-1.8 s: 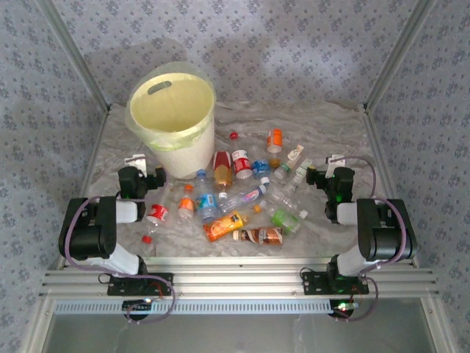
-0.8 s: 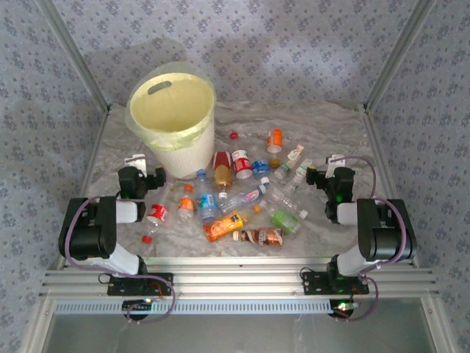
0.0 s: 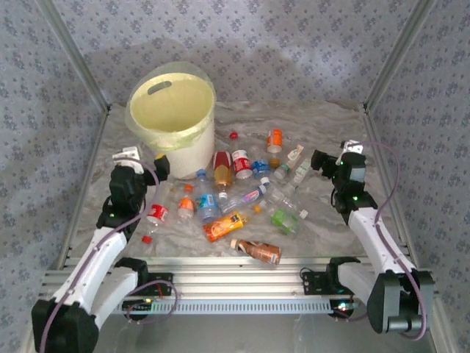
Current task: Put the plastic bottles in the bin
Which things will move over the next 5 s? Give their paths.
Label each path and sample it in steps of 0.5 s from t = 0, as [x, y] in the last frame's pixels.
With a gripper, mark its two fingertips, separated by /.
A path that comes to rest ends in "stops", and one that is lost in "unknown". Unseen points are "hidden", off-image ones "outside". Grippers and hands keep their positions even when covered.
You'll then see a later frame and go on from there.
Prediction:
clear bottle with white label: [299, 176] [299, 176] [299, 176] hidden hidden hidden hidden hidden hidden [289, 156] [257, 157]
brown coffee bottle: [258, 251] [258, 248] [260, 238] [259, 245] [259, 247] [260, 241] [258, 248] [259, 244] stops
robot's left gripper: [133, 160]/[161, 155] [182, 168]/[206, 173] [196, 175]/[216, 185] [200, 177]/[219, 188] [200, 177]/[219, 188] [198, 176]/[218, 187] [197, 176]/[217, 186] [197, 176]/[217, 186] [200, 178]/[220, 183] [215, 168]/[233, 166] [233, 159]/[249, 156]
robot's right gripper: [320, 152]/[346, 160] [309, 169]/[329, 180] [293, 180]/[308, 189] [287, 182]/[300, 191] [287, 184]/[298, 192] [297, 182]/[308, 191] [300, 182]/[314, 191] [300, 183]/[313, 190] [300, 185]/[309, 188] [287, 173]/[296, 174] [256, 178]/[265, 176]

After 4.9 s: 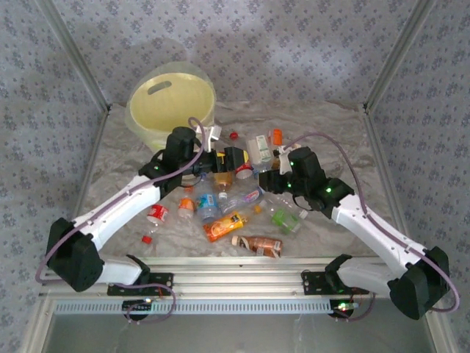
clear bottle with white label: [260, 156] [248, 160] [245, 156] [231, 135] [197, 100] [185, 103] hidden hidden hidden hidden hidden
robot's left gripper: [230, 159]/[247, 156] [239, 157]/[252, 155] [240, 156]/[248, 153] [223, 132]/[232, 130] [181, 88]/[193, 87] [170, 86]/[185, 88] [178, 103]/[191, 106] [179, 118]/[192, 121] [180, 129]/[194, 132] [179, 131]/[197, 135] [173, 118]/[197, 122]
robot's right gripper: [260, 177]/[269, 176] [249, 183]/[257, 180] [247, 184]/[255, 180] [243, 181]/[264, 171] [254, 165]/[279, 156] [262, 168]/[288, 159] [263, 174]/[289, 164] [263, 179]/[288, 170] [264, 183]/[289, 174] [266, 188]/[291, 180] [265, 201]/[290, 193]

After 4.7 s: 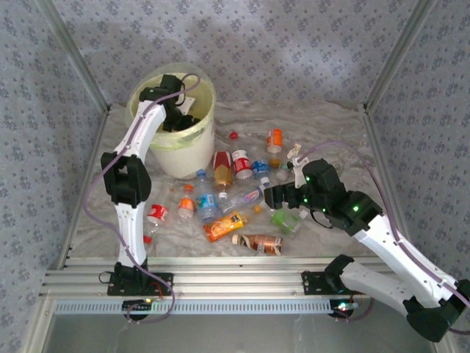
brown coffee bottle: [259, 243] [259, 246] [259, 243] [259, 246] [259, 246] [259, 246] [259, 245] [257, 224] [246, 185] [236, 174] [235, 174]
robot's left gripper: [179, 130]/[198, 134] [169, 111]/[195, 113] [167, 118]/[192, 121] [185, 134]/[204, 145] [188, 135]/[207, 147] [190, 135]/[209, 147] [198, 136]/[216, 147] [204, 139]/[221, 149] [220, 156]/[234, 158] [227, 156]/[237, 156] [230, 156]/[238, 156]
robot's right gripper: [268, 191]/[293, 184] [262, 214]/[284, 204] [257, 235]/[277, 221] [256, 248]/[271, 233] [255, 254]/[269, 238] [255, 257]/[268, 240] [257, 254]/[268, 241] [252, 233]/[264, 225] [237, 189]/[247, 185] [230, 183]/[239, 178] [228, 183]/[236, 178]

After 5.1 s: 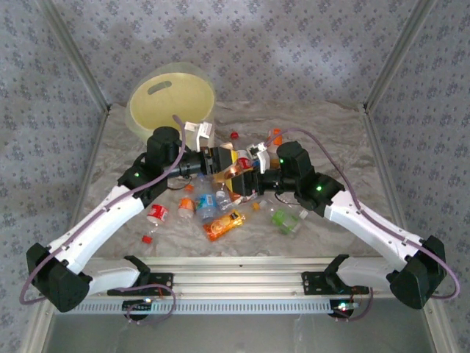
brown coffee bottle: [235, 174] [234, 171] [222, 146] [197, 113] [178, 91] [189, 105] [195, 115] hidden hidden [184, 129] hidden
robot's left gripper: [230, 155]/[237, 155] [230, 153]/[235, 153] [215, 124]/[221, 124] [187, 89]/[196, 90] [170, 67]/[180, 69] [191, 90]/[199, 92] [193, 113]/[202, 114] [190, 115]/[205, 116] [176, 102]/[195, 104] [172, 148]/[193, 150] [174, 197]/[193, 197]
robot's right gripper: [228, 182]/[236, 178] [229, 183]/[242, 177] [256, 179]/[271, 167] [266, 170]/[285, 157] [270, 164]/[292, 152] [273, 165]/[296, 155] [272, 166]/[295, 156] [272, 167]/[295, 157] [269, 172]/[291, 161] [261, 186]/[278, 173] [256, 192]/[273, 180]

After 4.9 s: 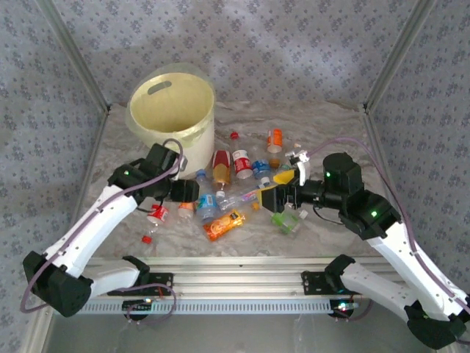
small clear bottle with orange cap and label: [187, 204] [187, 204] [185, 203] [184, 203] [184, 202] [192, 194] [205, 163] [203, 136] [191, 120] [179, 105] [173, 110]
robot's left gripper: [174, 191]/[194, 192] [174, 205]/[193, 205] [174, 210]/[193, 209] [175, 217]/[194, 215] [179, 216]/[192, 214] [184, 213]/[197, 212] [200, 181]/[211, 182] [204, 129]/[215, 131] [178, 99]/[191, 100] [169, 111]/[182, 112] [165, 127]/[178, 128]
robot's right gripper: [258, 192]/[274, 180] [256, 193]/[272, 181] [255, 195]/[272, 183] [254, 194]/[271, 183] [253, 194]/[270, 183] [252, 193]/[269, 182] [254, 188]/[270, 176] [264, 174]/[283, 159] [262, 169]/[282, 155] stops

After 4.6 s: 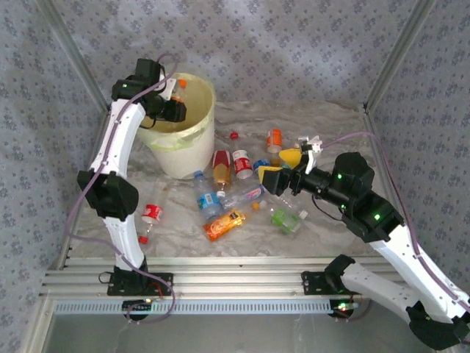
small clear bottle with orange cap and label: [177, 101] [173, 112] [168, 123] [164, 134] hidden hidden hidden hidden hidden [164, 134] [164, 134]
clear bottle with green label: [282, 218] [282, 218] [282, 218] [282, 218] [282, 218] [282, 218] [282, 218] [281, 220] [278, 220] [275, 217] [272, 200]
robot's left gripper: [168, 115]/[181, 116] [164, 129]/[178, 130] [159, 125]/[178, 125] [159, 120]/[181, 119] [165, 108]/[186, 107] [202, 152]/[220, 160] [217, 164]/[233, 173] [221, 165]/[237, 173] [222, 166]/[239, 172] [224, 166]/[240, 172] [229, 169]/[243, 172]
robot's right gripper: [260, 168]/[280, 155] [258, 169]/[278, 156] [261, 173]/[283, 162] [265, 176]/[288, 168] [271, 185]/[293, 180] [277, 197]/[297, 196] [278, 207]/[297, 207] [277, 222]/[297, 218] [274, 233]/[293, 227] [275, 235]/[290, 230] [269, 220]/[282, 217]

